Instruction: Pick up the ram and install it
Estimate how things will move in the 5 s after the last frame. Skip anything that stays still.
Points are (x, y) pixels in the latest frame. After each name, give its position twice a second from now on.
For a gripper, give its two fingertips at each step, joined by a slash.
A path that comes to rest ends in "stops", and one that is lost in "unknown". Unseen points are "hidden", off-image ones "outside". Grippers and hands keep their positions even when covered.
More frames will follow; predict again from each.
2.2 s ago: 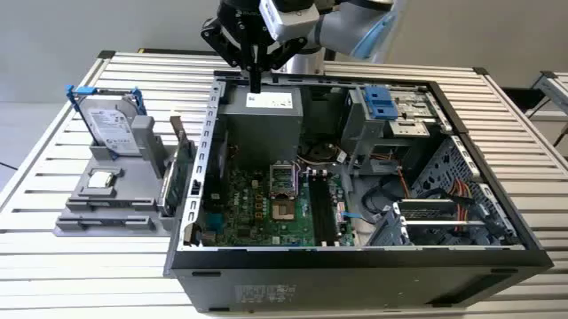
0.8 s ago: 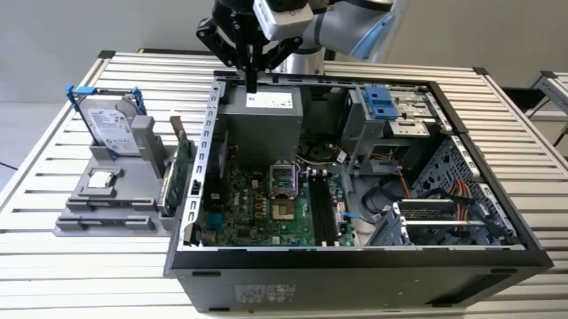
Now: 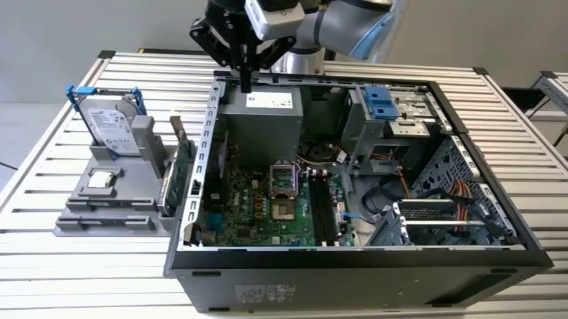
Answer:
gripper: (247, 89)/(247, 89) (244, 88)/(244, 88) (241, 88)/(241, 88) (238, 88)/(238, 88) (235, 88)/(235, 88) (232, 88)/(232, 88) (229, 88)/(229, 88) (227, 88)/(227, 88) (224, 88)/(224, 88) (221, 88)/(221, 88) (217, 88)/(217, 88)

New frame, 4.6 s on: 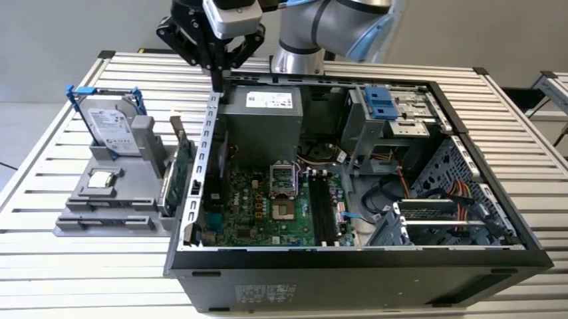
gripper: (220, 88)/(220, 88) (217, 88)/(217, 88) (213, 87)/(213, 87) (209, 87)/(209, 87) (205, 87)/(205, 87) (200, 87)/(200, 87) (197, 87)/(197, 87) (194, 87)/(194, 87) (191, 87)/(191, 87) (187, 87)/(187, 87) (184, 87)/(184, 87)

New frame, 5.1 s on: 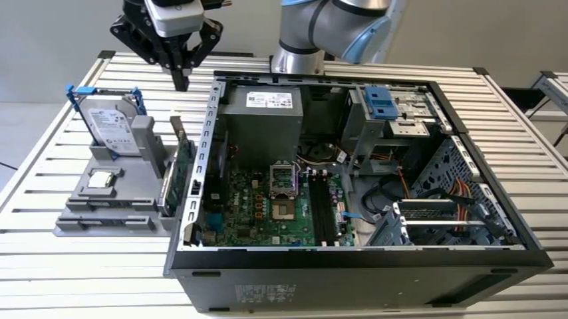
gripper: (183, 87)/(183, 87) (179, 86)/(179, 86) (174, 86)/(174, 86) (170, 86)/(170, 86) (165, 86)/(165, 86) (161, 86)/(161, 86) (157, 86)/(157, 86) (154, 86)/(154, 86) (150, 86)/(150, 86) (144, 85)/(144, 85) (139, 85)/(139, 85)

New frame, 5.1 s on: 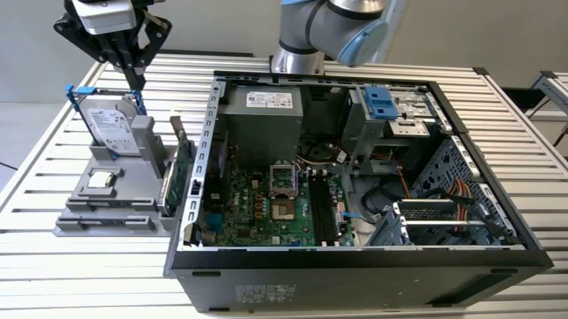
gripper: (138, 85)/(138, 85) (134, 85)/(134, 85) (129, 85)/(129, 85) (124, 85)/(124, 85) (118, 85)/(118, 85) (113, 84)/(113, 84) (107, 84)/(107, 84) (101, 84)/(101, 84) (95, 84)/(95, 84) (91, 84)/(91, 84) (86, 83)/(86, 83)

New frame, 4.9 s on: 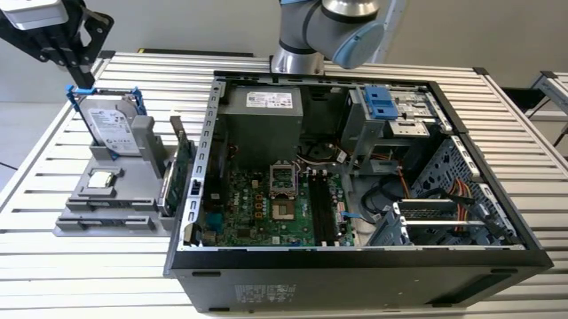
gripper: (87, 84)/(87, 84) (83, 83)/(83, 83) (81, 83)/(81, 83) (78, 83)/(78, 83) (77, 83)/(77, 83) (76, 83)/(76, 83) (74, 83)/(74, 83) (73, 83)/(73, 83) (73, 84)/(73, 84) stops

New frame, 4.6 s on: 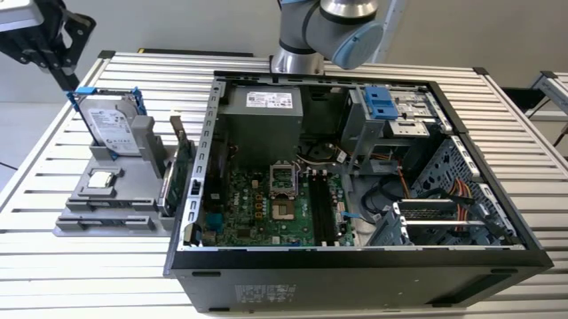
gripper: (72, 86)/(72, 86) (71, 88)/(71, 88) (70, 90)/(70, 90) (69, 92)/(69, 92) (70, 95)/(70, 95) (69, 98)/(69, 98) (68, 102)/(68, 102) (67, 105)/(67, 105) (65, 109)/(65, 109) (63, 113)/(63, 113) (61, 117)/(61, 117)

